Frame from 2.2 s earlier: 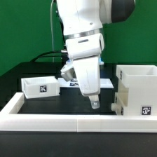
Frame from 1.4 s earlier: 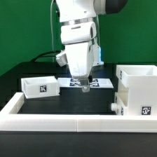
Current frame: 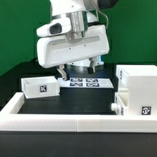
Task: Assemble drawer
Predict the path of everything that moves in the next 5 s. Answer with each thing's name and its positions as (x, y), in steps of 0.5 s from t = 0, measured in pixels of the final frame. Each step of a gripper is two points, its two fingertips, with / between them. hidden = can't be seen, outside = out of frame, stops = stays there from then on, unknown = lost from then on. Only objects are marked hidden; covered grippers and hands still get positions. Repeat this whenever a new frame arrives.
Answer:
white drawer with knob: (40, 87) (40, 87) (40, 87) (40, 87) (40, 87) (41, 87) (42, 87) (53, 83) (64, 79) (66, 79) (70, 81)
gripper: (68, 80)/(89, 74) (60, 75)/(80, 72) (49, 75)/(70, 73) (48, 76)/(67, 74) (47, 84)/(66, 82) (47, 89)/(65, 86) (54, 88)/(59, 87) (60, 87)/(61, 87) (75, 80)/(77, 80) (78, 79)/(79, 79) (76, 79)/(77, 79)

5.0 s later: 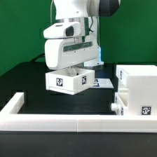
white drawer with knob: (70, 81) (77, 81) (84, 82) (87, 86) (91, 89) (94, 90) (98, 92) (101, 92) (104, 92) (108, 91) (114, 92)
gripper: (76, 79)/(77, 79) (77, 80)/(77, 80) (78, 81)/(78, 81) (81, 86)/(81, 86) (83, 86)/(83, 85) (87, 88)/(87, 87) (88, 88)/(88, 88) (91, 89)/(90, 88) (94, 89)/(94, 88) (98, 89)/(98, 88) (101, 89)/(101, 89)

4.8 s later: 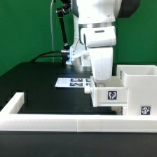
white drawer with knob: (111, 91) (118, 92) (117, 92) (117, 92) (117, 92) (117, 92) (117, 92) (117, 92) (122, 91) (134, 91) (141, 90)
gripper: (100, 89)/(99, 88) (105, 89)/(105, 89) (107, 91)/(104, 85) (106, 78)/(104, 72) (83, 78)/(82, 71) (78, 92)/(76, 84) (88, 96)/(86, 86) (90, 96)/(88, 87) (100, 97)/(97, 87) (113, 98)/(109, 87) (119, 97)/(114, 87)

